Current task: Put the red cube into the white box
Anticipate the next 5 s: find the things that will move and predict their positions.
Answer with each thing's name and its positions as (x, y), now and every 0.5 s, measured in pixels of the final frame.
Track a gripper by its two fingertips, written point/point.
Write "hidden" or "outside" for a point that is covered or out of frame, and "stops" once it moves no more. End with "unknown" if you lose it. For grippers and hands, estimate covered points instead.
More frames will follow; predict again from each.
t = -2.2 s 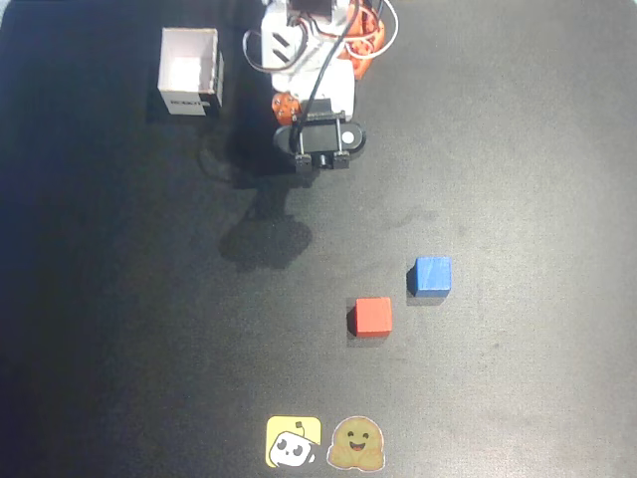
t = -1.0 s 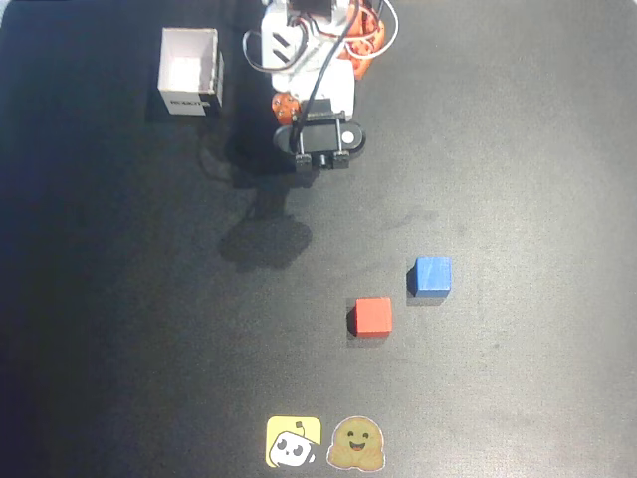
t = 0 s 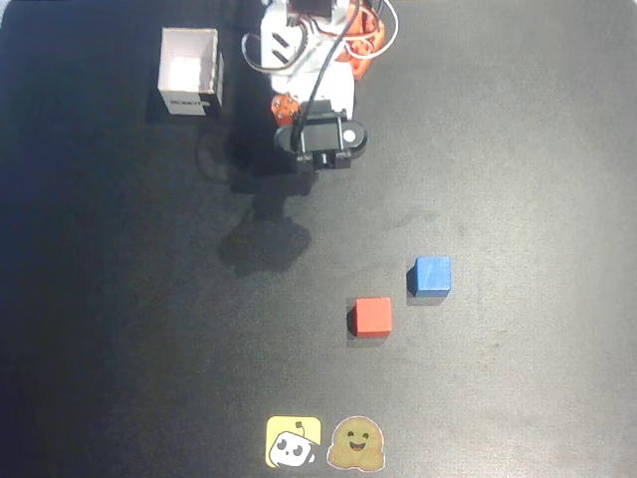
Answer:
red cube: (372, 317) (372, 317) (372, 317) (372, 317) (372, 317) (372, 316) (372, 316) (369, 318) (350, 303) (284, 267) hidden
gripper: (313, 172)/(313, 172) (312, 178)/(310, 178) (345, 246)/(342, 247) (379, 292)/(373, 293) (397, 303)/(374, 306) (403, 312)/(367, 317) (402, 321)/(367, 326) (398, 331)/(377, 334) (388, 309)/(368, 312) (323, 293)/(301, 295) (231, 250)/(208, 248)

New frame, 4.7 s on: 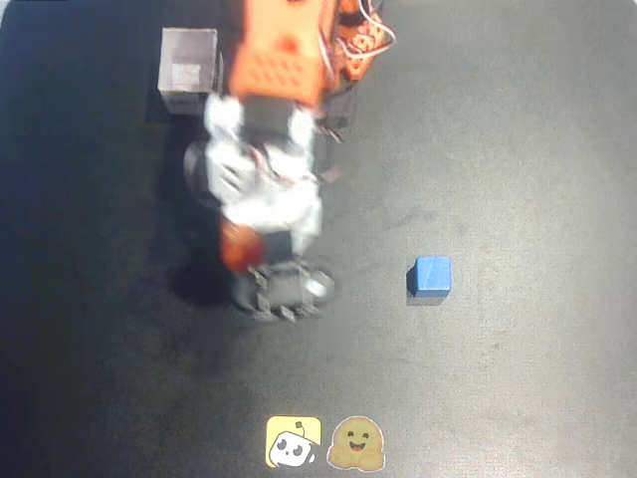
red cube: (247, 250) hidden hidden hidden hidden hidden (174, 20) (179, 33) (187, 43) (190, 44) hidden
gripper: (280, 273)/(257, 274) (200, 238)/(177, 234) (161, 184)/(137, 176) (170, 123)/(146, 113) (168, 74)/(145, 62) (178, 57)/(157, 43) (170, 46)/(152, 31) (181, 65)/(164, 50) (192, 75)/(176, 60) (187, 75)/(171, 60) (181, 78)/(159, 59)

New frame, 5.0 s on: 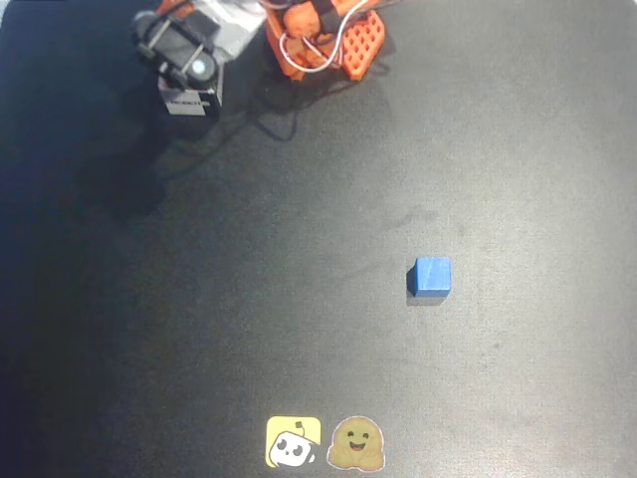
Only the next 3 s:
gripper: (181, 78)/(159, 59) (183, 79)/(183, 79) (184, 114)/(184, 114) (236, 175)/(236, 175) (312, 191)/(311, 191) (327, 168)/(326, 168) (328, 165)/(327, 165)

